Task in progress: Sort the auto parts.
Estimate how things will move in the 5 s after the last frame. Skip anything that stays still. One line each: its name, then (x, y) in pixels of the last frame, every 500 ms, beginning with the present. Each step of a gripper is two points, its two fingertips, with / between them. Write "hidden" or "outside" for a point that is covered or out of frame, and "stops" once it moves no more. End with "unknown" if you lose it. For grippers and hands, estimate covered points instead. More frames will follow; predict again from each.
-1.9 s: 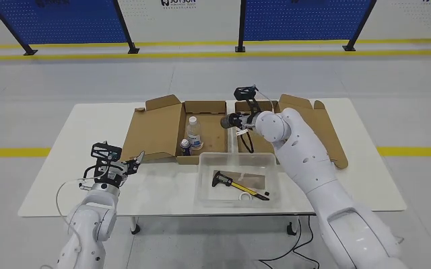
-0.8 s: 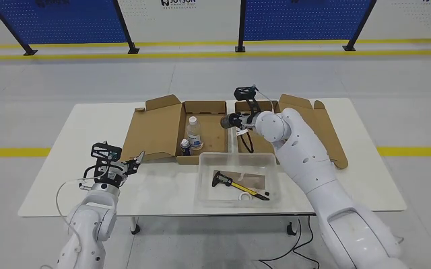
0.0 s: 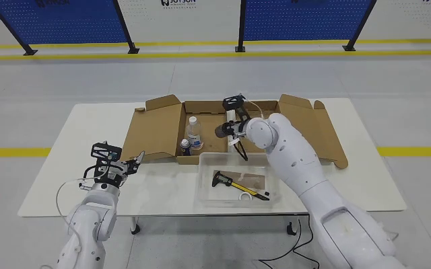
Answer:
small dark cylindrical canister: (222, 130) (221, 136) (220, 142) (220, 146) (220, 147) (220, 147) (220, 147) hidden hidden hidden (220, 147)
robot's right gripper: (229, 128)/(230, 128) (223, 138)/(224, 137) (223, 142)/(223, 141) (220, 145)/(225, 143) (219, 140)/(228, 136) (213, 123)/(228, 115) (211, 134)/(238, 118) (222, 167)/(242, 141) (226, 190)/(242, 162) (237, 190)/(246, 171) (228, 187)/(235, 172)

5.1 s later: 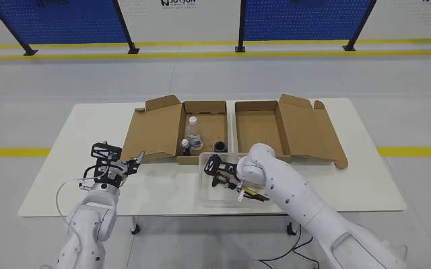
robot's right gripper: (226, 187)/(233, 172) (223, 187)/(230, 174) (222, 187)/(229, 174) (223, 182)/(227, 175) (225, 175)/(225, 175) (220, 184)/(225, 173) (219, 189)/(224, 177) (219, 185)/(224, 173) (220, 183)/(225, 169) (221, 181)/(227, 167) (220, 184)/(225, 172)

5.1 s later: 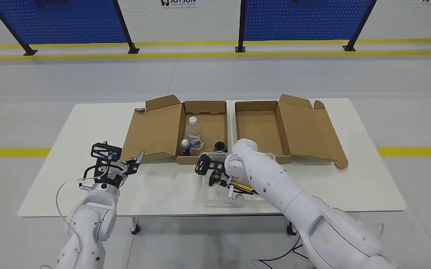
robot's right gripper: (220, 185)/(225, 173) (219, 185)/(224, 173) (221, 184)/(224, 175) (219, 183)/(223, 175) (221, 182)/(224, 176) (222, 177)/(223, 177) (222, 181)/(222, 180) (215, 196)/(224, 170) (217, 192)/(224, 175) (221, 188)/(224, 179) (218, 182)/(222, 174)

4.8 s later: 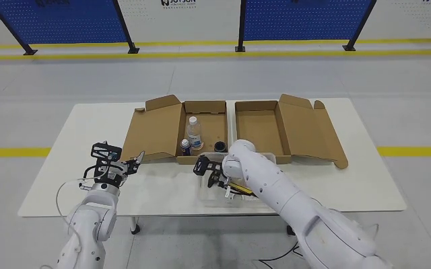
black and yellow caliper: (234, 186) (233, 187) (232, 188) (231, 188) (231, 188) (231, 187) (231, 182) (232, 177) stops
robot's right gripper: (220, 184)/(223, 176) (218, 180)/(220, 175) (218, 177)/(218, 177) (225, 183)/(226, 182) (225, 190)/(228, 183) (227, 188)/(228, 185) (226, 181)/(226, 180) (222, 181)/(224, 175) (217, 187)/(222, 170) (217, 188)/(221, 171) (217, 182)/(219, 176)

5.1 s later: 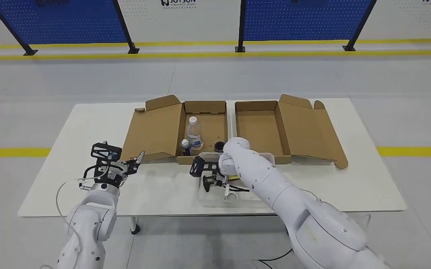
black and yellow caliper: (231, 178) (232, 176) (231, 173) (231, 168) (233, 161) (235, 153) (246, 138) (257, 127) (269, 127) (276, 128) (276, 132)
robot's right gripper: (217, 182)/(219, 176) (217, 179)/(219, 173) (216, 176)/(218, 170) (217, 171)/(219, 165) (220, 166)/(223, 159) (218, 160)/(221, 153) (224, 143)/(228, 138) (250, 115)/(256, 113) (265, 111)/(272, 111) (274, 114)/(280, 115) (273, 118)/(282, 120)

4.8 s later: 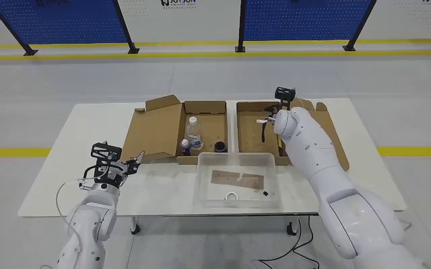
black and yellow caliper: (277, 130) (273, 134) (269, 136) hidden (269, 136) stops
robot's right gripper: (275, 118)/(281, 120) (270, 117)/(285, 120) (256, 106)/(271, 106) (229, 122)/(245, 115) (219, 173)/(231, 161) (227, 187)/(238, 175) (231, 195)/(241, 183) (229, 194)/(239, 182) (230, 195)/(237, 187) (230, 192)/(237, 184) (233, 193)/(240, 186)

